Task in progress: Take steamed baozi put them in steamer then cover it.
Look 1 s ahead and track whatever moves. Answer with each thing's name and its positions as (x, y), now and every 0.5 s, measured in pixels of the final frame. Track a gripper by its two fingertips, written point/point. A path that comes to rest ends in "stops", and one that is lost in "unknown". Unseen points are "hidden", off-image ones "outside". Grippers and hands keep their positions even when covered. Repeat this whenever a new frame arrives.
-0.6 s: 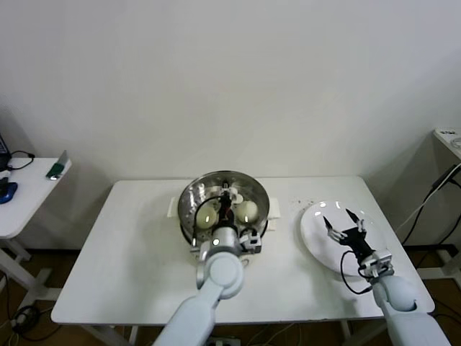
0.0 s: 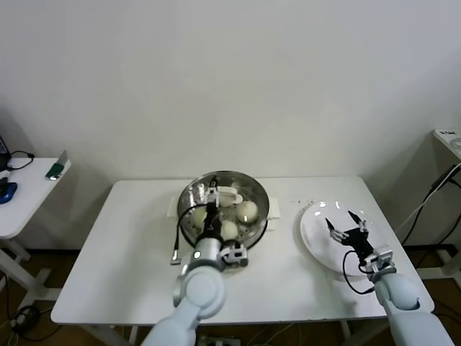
robot's left gripper: (215, 177)/(218, 196) (182, 180)/(194, 200) (120, 204)/(151, 215)

